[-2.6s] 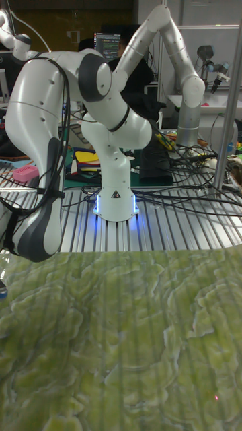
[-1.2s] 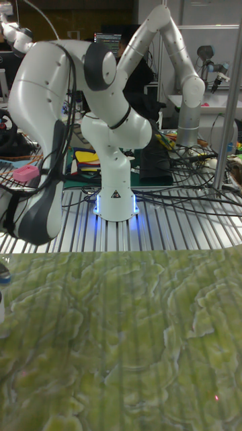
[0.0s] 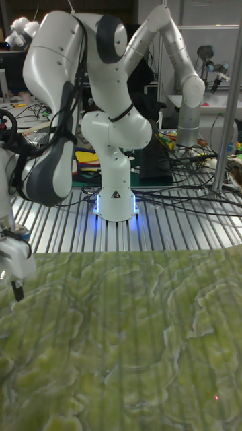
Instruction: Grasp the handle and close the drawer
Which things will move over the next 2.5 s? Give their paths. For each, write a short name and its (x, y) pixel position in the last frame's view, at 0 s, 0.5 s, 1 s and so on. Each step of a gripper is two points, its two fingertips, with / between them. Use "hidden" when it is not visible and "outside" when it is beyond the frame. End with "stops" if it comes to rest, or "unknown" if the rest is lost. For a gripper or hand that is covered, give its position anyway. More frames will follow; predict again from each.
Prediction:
robot gripper: (0, 284)/(20, 299) (2, 279)/(24, 294) (4, 273)/(29, 287) (6, 267)/(35, 280) (10, 265)/(42, 275) (16, 262)/(50, 269)

